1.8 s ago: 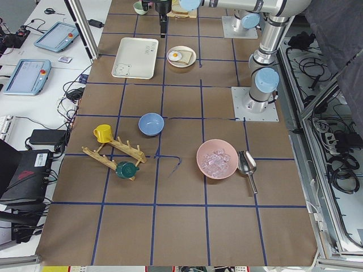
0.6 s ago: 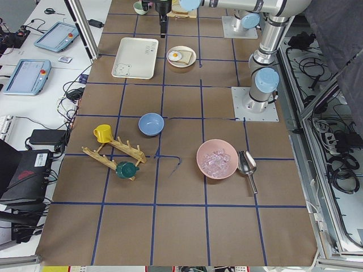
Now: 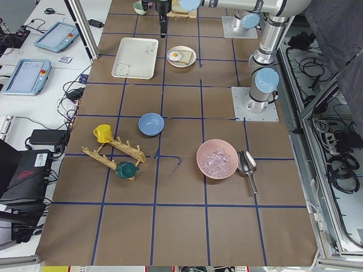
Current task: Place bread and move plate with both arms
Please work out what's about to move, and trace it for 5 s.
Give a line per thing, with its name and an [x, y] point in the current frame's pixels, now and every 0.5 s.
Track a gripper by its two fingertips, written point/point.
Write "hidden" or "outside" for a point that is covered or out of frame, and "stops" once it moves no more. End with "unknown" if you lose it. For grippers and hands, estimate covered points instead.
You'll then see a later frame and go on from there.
robot's right gripper: outside outside outside outside [177, 8]/[178, 0] [177, 14]/[178, 7] stops

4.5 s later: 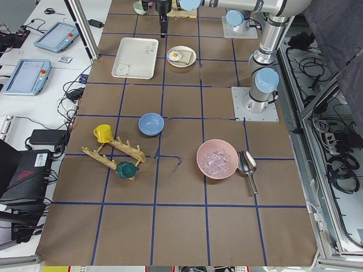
bread slice with brown crust: [180, 8] [180, 8] [180, 8] [180, 8] [180, 7] [180, 6] [180, 5] hidden hidden hidden [179, 36]
robot's right gripper: [178, 10]/[178, 10] [178, 11]/[178, 8] [178, 11]/[178, 8] [179, 10]/[179, 7] [180, 8]/[180, 6] [180, 8]/[180, 7] [179, 6]/[179, 6] [177, 3]/[178, 2] [173, 1]/[173, 0] [174, 23]/[174, 22] [177, 40]/[177, 40]

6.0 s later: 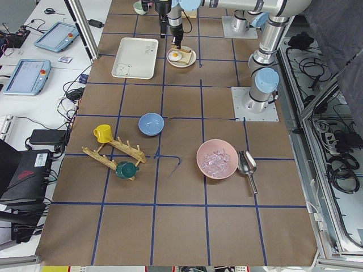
bread slice with brown crust: [182, 49] [182, 50] [183, 50] [182, 53] [182, 54] [182, 54] [182, 54] [182, 54] [180, 54] [177, 54] [172, 53]
cream plate with toast and fried egg: [181, 57] [181, 57] [181, 57] [181, 57] [181, 57] [181, 57] [181, 57] [181, 57] [179, 56] [176, 56] [171, 55]
robot's left gripper: [163, 38]/[161, 26] [163, 38]/[161, 26] [163, 38]/[162, 26] [163, 38]/[162, 26] [163, 38]/[162, 26] [167, 48]/[165, 37] [175, 65]/[173, 54] [181, 72]/[178, 62] [182, 73]/[181, 66] [181, 70]/[181, 69] [175, 66]/[175, 65]
robot's right gripper: [179, 49]/[179, 49] [179, 50]/[180, 49] [180, 50]/[180, 50] [179, 52]/[180, 49] [171, 45]/[174, 38] [166, 19]/[166, 10] outside outside outside stops

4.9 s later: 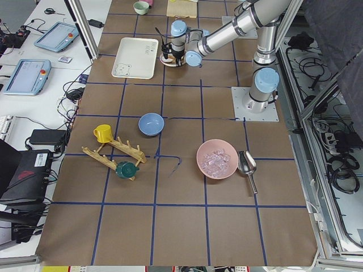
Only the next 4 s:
bread slice with brown crust: [175, 54] [160, 50] [148, 48] [142, 52] [138, 54] stops
cream plate with toast and fried egg: [174, 56] [160, 52] [148, 50] [142, 54] [138, 57] stops
robot's left gripper: [177, 67]/[177, 66] [163, 61]/[163, 60] [147, 61]/[146, 61] [140, 67]/[140, 66] [141, 67]/[140, 61] [152, 55]/[149, 42] [175, 42]/[172, 31] stops

